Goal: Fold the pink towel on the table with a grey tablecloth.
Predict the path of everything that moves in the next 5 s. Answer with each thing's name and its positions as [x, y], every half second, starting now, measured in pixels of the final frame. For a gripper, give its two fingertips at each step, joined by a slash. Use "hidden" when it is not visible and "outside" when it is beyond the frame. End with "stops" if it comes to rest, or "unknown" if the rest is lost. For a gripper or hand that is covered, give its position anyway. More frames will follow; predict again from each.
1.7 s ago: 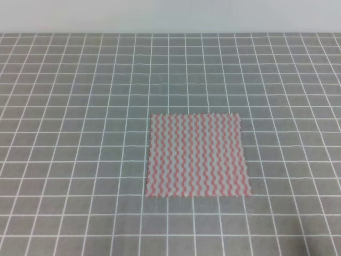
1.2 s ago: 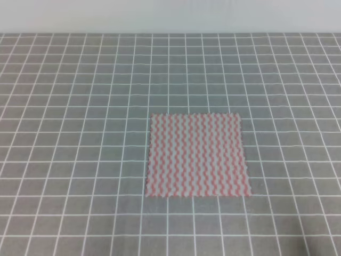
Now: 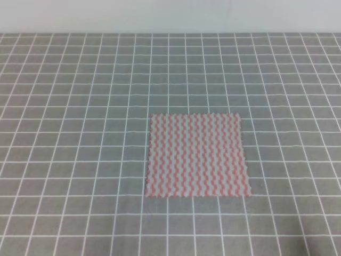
right gripper: outside outside outside outside outside outside outside [257, 170]/[253, 161] [245, 175]/[242, 166] [229, 182]/[225, 173] [226, 178]/[223, 169]

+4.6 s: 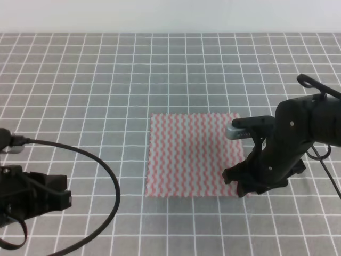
pink and white zigzag towel: [197, 155] [196, 154] [194, 153] [193, 152] [190, 148] [189, 144] [190, 141] [192, 137] [194, 135] [194, 133] [195, 132]
left gripper: [70, 200]/[66, 182] [70, 203]/[66, 182] [70, 209]/[66, 182] [108, 215]/[118, 189] [132, 215]/[143, 191] [140, 221]/[151, 199] [153, 212]/[163, 193] [161, 181]/[165, 170] [162, 159]/[167, 156] [163, 155]/[168, 153] [163, 151]/[168, 149]
right gripper: [228, 182]/[224, 173] [225, 175]/[222, 166] [220, 160]/[216, 152] [217, 154]/[214, 146] [212, 140]/[209, 131] [208, 126]/[205, 118] [212, 124]/[209, 115] [215, 125]/[212, 117] [216, 130]/[213, 123] [212, 128]/[209, 121] [215, 127]/[212, 119]

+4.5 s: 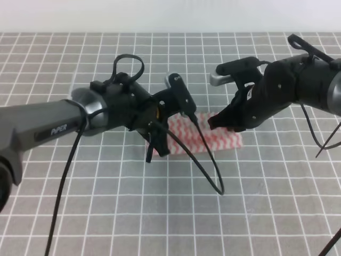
pink and white zigzag towel: [194, 133] [195, 132] [195, 131] [195, 130] [195, 130] [194, 129] [193, 129] [193, 129] [193, 129] [189, 129] [183, 129]
left gripper: [163, 155]/[168, 153] [163, 151]/[168, 149] [163, 148]/[167, 145] [162, 145]/[167, 142] [161, 142]/[166, 139] [159, 129]/[163, 125] [158, 121]/[162, 116] [163, 133]/[167, 128] [168, 145]/[172, 140] [165, 143]/[170, 138] [159, 131]/[163, 126]
right gripper: [212, 128]/[209, 121] [215, 127]/[212, 119] [218, 126]/[215, 118] [218, 125]/[216, 117] [217, 124]/[215, 116] [220, 122]/[218, 114] [222, 121]/[220, 112] [221, 123]/[219, 115] [220, 126]/[218, 117] [212, 125]/[210, 116] [199, 122]/[196, 113]

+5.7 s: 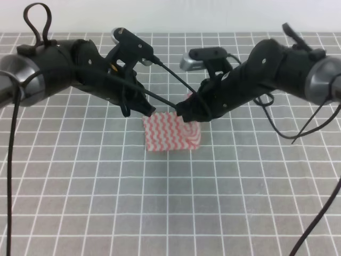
left gripper: [149, 115]/[153, 110] [150, 112]/[154, 107] [150, 112]/[155, 106] [150, 112]/[155, 106] [150, 112]/[155, 107] [150, 114]/[154, 109] [146, 107]/[150, 101] [111, 115]/[116, 95] [39, 173]/[47, 118] [18, 208]/[21, 177] [2, 241]/[0, 230]
right gripper: [181, 117]/[177, 108] [158, 124]/[154, 114] [148, 134]/[144, 125] [145, 140]/[142, 130] [161, 137]/[158, 124] [171, 130]/[168, 116] [179, 113]/[175, 101] [220, 73]/[218, 63] [318, 65]/[315, 53] [318, 96]/[320, 82] [317, 122]/[323, 105]

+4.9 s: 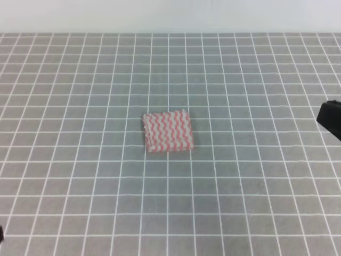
left gripper: [1, 236]/[0, 224] [6, 255]/[1, 249] [6, 255]/[1, 249] [7, 254]/[2, 249] [7, 254]/[2, 249] [7, 254]/[2, 249] [7, 254]/[2, 249] [7, 254]/[2, 249] outside outside outside
right gripper: [318, 121]/[323, 105] [311, 137]/[315, 121] [289, 201]/[290, 183] outside outside outside outside outside outside outside outside

